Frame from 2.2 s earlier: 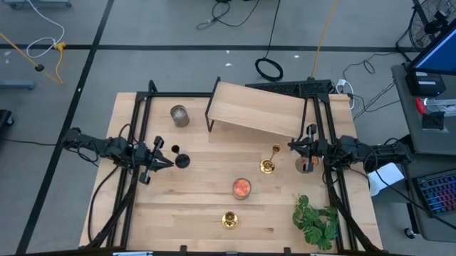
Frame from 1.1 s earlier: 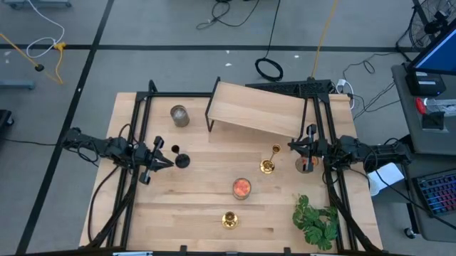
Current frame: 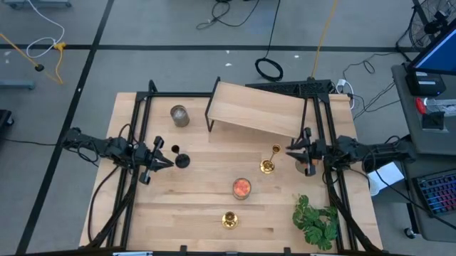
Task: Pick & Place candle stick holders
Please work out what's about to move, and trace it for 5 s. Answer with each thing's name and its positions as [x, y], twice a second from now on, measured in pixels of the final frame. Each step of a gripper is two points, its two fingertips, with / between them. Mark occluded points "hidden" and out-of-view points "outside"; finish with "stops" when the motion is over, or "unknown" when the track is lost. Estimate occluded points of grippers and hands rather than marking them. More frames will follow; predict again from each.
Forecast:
gold candlestick holder: [270, 159] [270, 159] [270, 159] [270, 159] [270, 160] [271, 158] [281, 126] [292, 99] [296, 91] stops
robot's left gripper: [173, 164]/[173, 166] [173, 164]/[173, 166] [172, 162]/[171, 164] [172, 150]/[172, 151] [173, 149]/[173, 151] [173, 148]/[173, 150] stops
robot's right gripper: [286, 154]/[286, 149] [282, 162]/[280, 153] [277, 160]/[276, 151] [268, 157]/[268, 149] [268, 152]/[268, 152] [270, 154]/[270, 154] [280, 120]/[280, 119] [295, 84]/[295, 84] [295, 76]/[295, 76] stops

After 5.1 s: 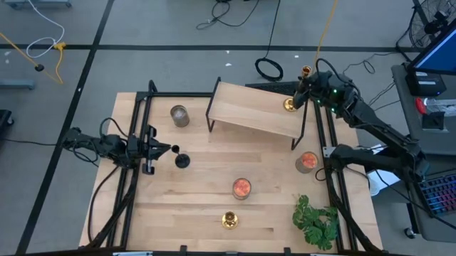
robot's left gripper: [170, 146]/[170, 148] [171, 147]/[171, 148] [170, 146]/[170, 148] [172, 147]/[172, 148] [178, 144]/[178, 151] [187, 147]/[187, 155] [202, 162]/[201, 169] [179, 150]/[180, 157] [171, 154]/[173, 160] [178, 153]/[180, 158] [180, 150]/[181, 152]
robot's right gripper: [294, 80]/[299, 76] [301, 93]/[308, 87] [287, 136]/[286, 128] [273, 172]/[268, 163] [262, 193]/[256, 184] [254, 199]/[248, 190] stops

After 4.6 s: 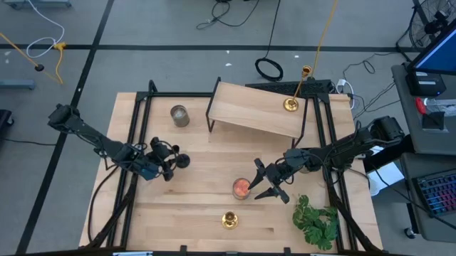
black candlestick holder: [180, 156] [180, 155] [191, 144] [206, 122] [223, 94] [224, 89] [225, 84] stops
robot's left gripper: [179, 152]/[181, 157] [181, 150]/[181, 151] [190, 149]/[191, 150] [207, 117]/[207, 118] [222, 84]/[223, 84] [220, 78]/[220, 78] [219, 76]/[221, 79] [219, 76]/[221, 79] [216, 86]/[218, 90] [198, 97]/[199, 102] [195, 101]/[196, 106]
robot's right gripper: [254, 198]/[248, 189] [254, 198]/[248, 189] [247, 187]/[243, 178] [247, 187]/[243, 177] [247, 187]/[243, 178] [247, 187]/[244, 178] [247, 187]/[244, 178] [247, 187]/[244, 178] [248, 200]/[243, 190] [234, 216]/[229, 207] [231, 220]/[226, 210]

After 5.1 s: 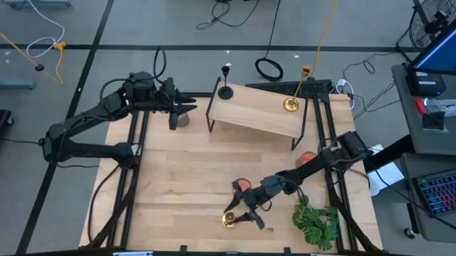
gold candlestick holder: [229, 220] [229, 218] [236, 177] [243, 136] [252, 102] [265, 87] stops
robot's left gripper: [195, 101]/[196, 106] [195, 103]/[196, 108] [195, 103]/[196, 108] [194, 105]/[195, 110] [194, 105]/[195, 110] [194, 105]/[195, 110] [194, 105]/[195, 110] [194, 105]/[194, 110] [184, 117]/[185, 121] [176, 115]/[178, 120] [182, 119]/[185, 123]
robot's right gripper: [230, 223]/[225, 214] [225, 214]/[225, 213] [225, 186]/[225, 185] [242, 134]/[242, 134] [256, 88]/[257, 88] [266, 76]/[267, 76] [267, 76]/[268, 75] [265, 76]/[271, 74] [264, 81]/[274, 77] [259, 104]/[268, 98] [255, 128]/[262, 121]

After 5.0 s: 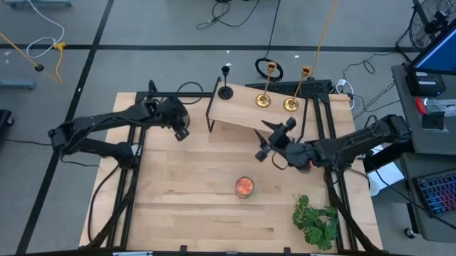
gray candle in glass jar: [180, 116] hidden hidden hidden [200, 136] [222, 119] [222, 110] [219, 107] [222, 105] stops
robot's left gripper: [182, 119]/[185, 123] [183, 115]/[186, 119] [185, 118]/[185, 118] [184, 130]/[184, 130] [199, 140]/[199, 140] [223, 123]/[223, 123] [224, 112]/[224, 112] [223, 106]/[223, 107] [225, 103]/[225, 105] [222, 101]/[223, 104] [211, 110]/[211, 111]
robot's right gripper: [255, 128]/[262, 121] [255, 134]/[261, 126] [255, 134]/[261, 126] [255, 134]/[261, 127] [255, 134]/[261, 127] [255, 134]/[261, 127] [255, 134]/[261, 127] [255, 134]/[261, 127] [254, 135]/[260, 128] [241, 181]/[242, 172] [237, 198]/[236, 188]

